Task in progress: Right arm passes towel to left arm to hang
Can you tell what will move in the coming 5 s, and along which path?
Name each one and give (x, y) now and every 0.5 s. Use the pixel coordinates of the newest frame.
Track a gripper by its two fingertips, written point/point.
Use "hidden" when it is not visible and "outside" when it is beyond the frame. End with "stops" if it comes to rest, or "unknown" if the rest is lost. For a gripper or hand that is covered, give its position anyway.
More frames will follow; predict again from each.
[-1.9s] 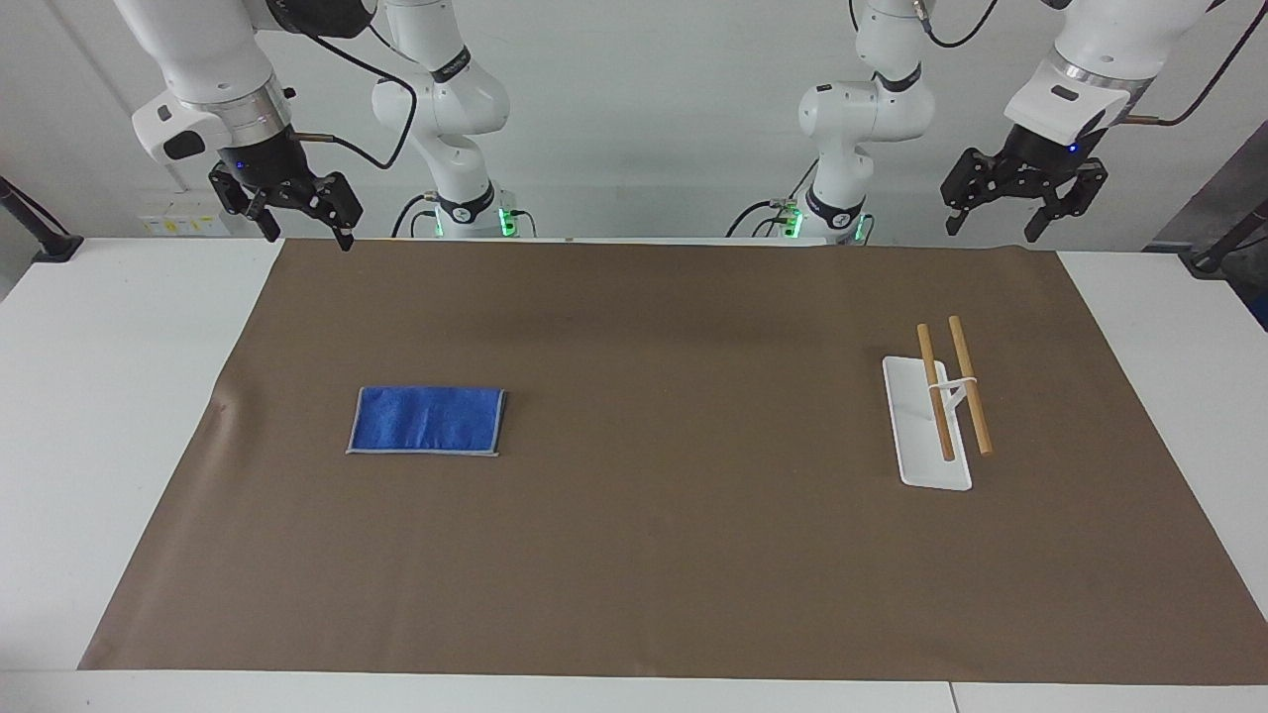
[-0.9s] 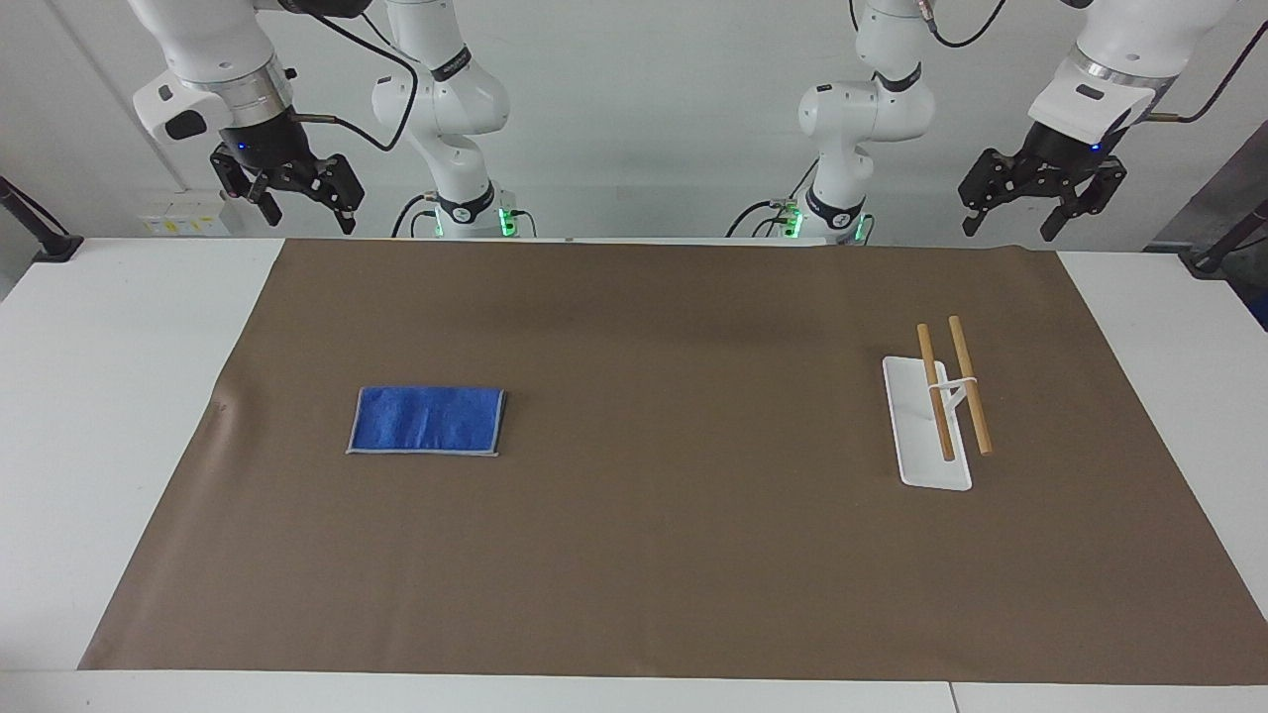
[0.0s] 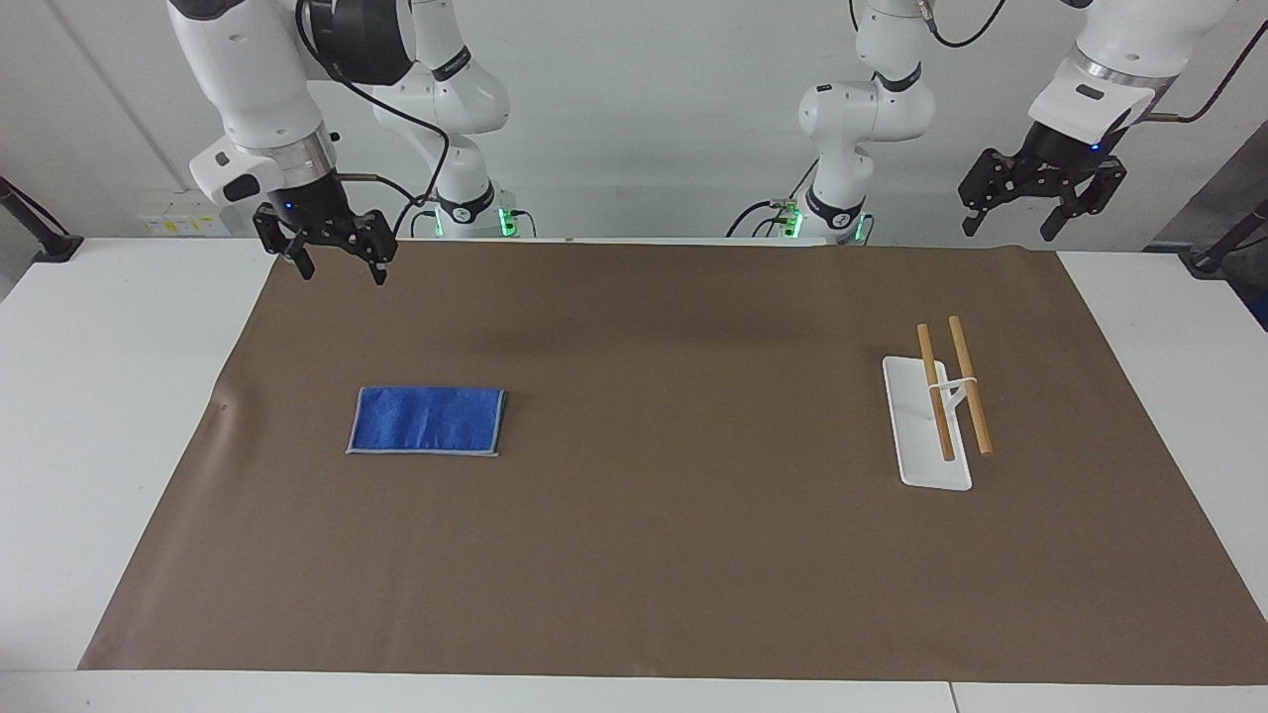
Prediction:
blue towel: (426, 420) (426, 420) (426, 420) (426, 420) (426, 420) (426, 420) (426, 420) (428, 423) (462, 419) (499, 411) (608, 374)
robot's left gripper: (973, 231)/(1045, 234) (973, 231)/(1045, 234) (973, 231)/(1045, 234) (973, 231)/(1045, 234) (973, 231)/(1045, 234) (973, 231)/(1045, 234) (973, 231)/(1045, 234) (973, 231)/(1045, 234) (973, 231)/(1045, 234) (969, 227)/(1042, 230) (916, 260)/(976, 256)
robot's right gripper: (331, 312)/(397, 315) (374, 391)/(434, 391) (394, 417)/(450, 416) (401, 420)/(455, 419) (408, 425)/(461, 421) (414, 427)/(458, 423) (423, 427)/(448, 425) (436, 426)/(438, 426) (453, 410)/(456, 410) (522, 390)/(524, 390) (605, 356)/(607, 355)

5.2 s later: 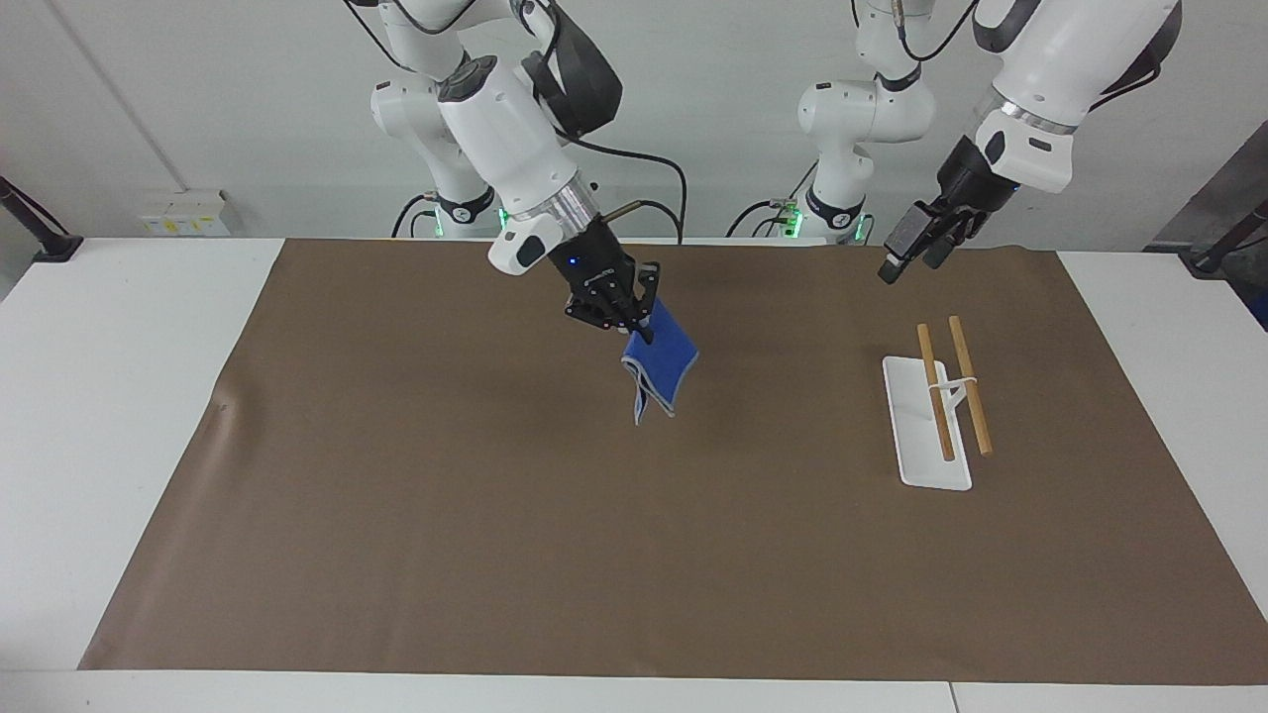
blue towel: (660, 356) (740, 310) (760, 305) (755, 305) (751, 287) (751, 285) (751, 286) (749, 287) (747, 288) (747, 289) (759, 307)
robot's left gripper: (888, 279)/(928, 264) (800, 282)/(815, 259) (780, 273)/(791, 249) (790, 289)/(785, 267) (784, 283)/(769, 268) (805, 281)/(783, 271) (802, 291)/(780, 283) (782, 315)/(775, 311) (780, 312)/(779, 311) (781, 312)/(781, 312) (791, 318)/(790, 317)
robot's right gripper: (649, 340)/(652, 340) (728, 301)/(730, 299) (743, 297)/(745, 296) (740, 293)/(741, 292) (736, 275)/(738, 274) (735, 277)/(737, 275) (734, 278)/(736, 277) (734, 278)/(736, 276) (734, 278)/(736, 276) (732, 279)/(737, 275) (709, 286)/(745, 255)

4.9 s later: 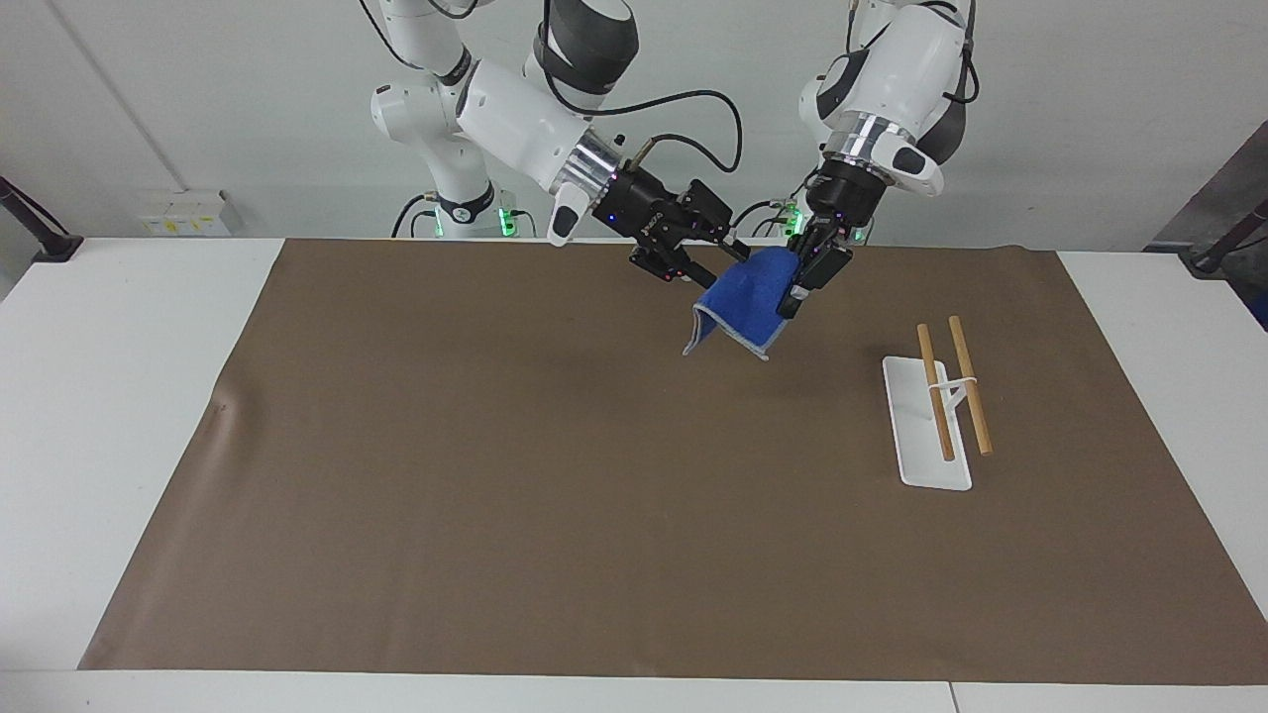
blue towel: (745, 301) (799, 324) (858, 350) (899, 367) (949, 386) (972, 392) (968, 391) (969, 390) (961, 392) (959, 400) (944, 404)
robot's left gripper: (785, 315)/(785, 315) (829, 331)/(827, 331) (886, 357)/(885, 356) (939, 378)/(937, 378) (993, 397)/(991, 396) (1038, 397)/(1036, 397) (1032, 394)/(1030, 393) (1054, 387)/(1052, 386) (1062, 389)/(1025, 380) (1105, 369)/(1036, 347) (1151, 333)/(1077, 306)
robot's right gripper: (717, 283)/(746, 260) (658, 314)/(704, 280) (555, 361)/(612, 338) (494, 360)/(558, 347) (397, 328)/(465, 327) (310, 280)/(379, 284) (251, 235)/(320, 241) (266, 250)/(335, 256) stops

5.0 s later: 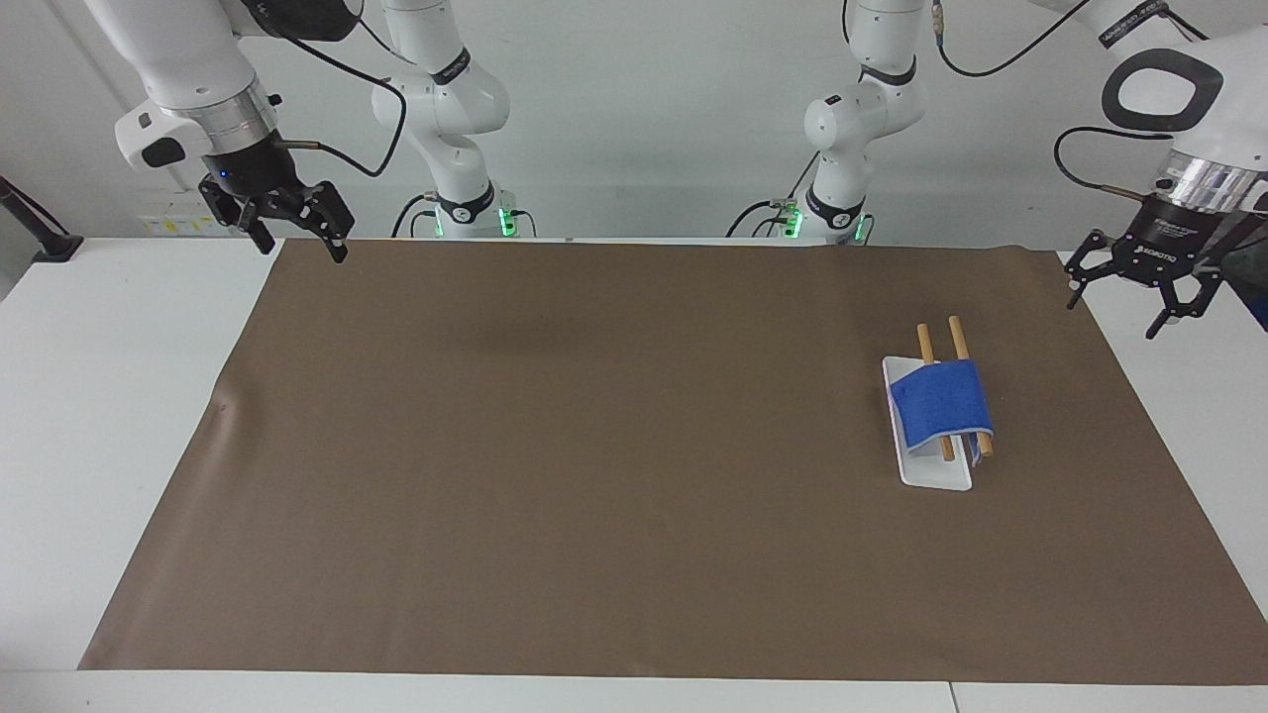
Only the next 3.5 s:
robot's left gripper: (1150, 333)/(1077, 306) (1082, 362)/(1019, 326) (1095, 376)/(1063, 340) (1008, 345)/(1046, 319) (971, 280)/(1038, 275) (983, 251)/(1054, 252) (964, 227)/(1034, 231) (966, 227)/(1035, 231)

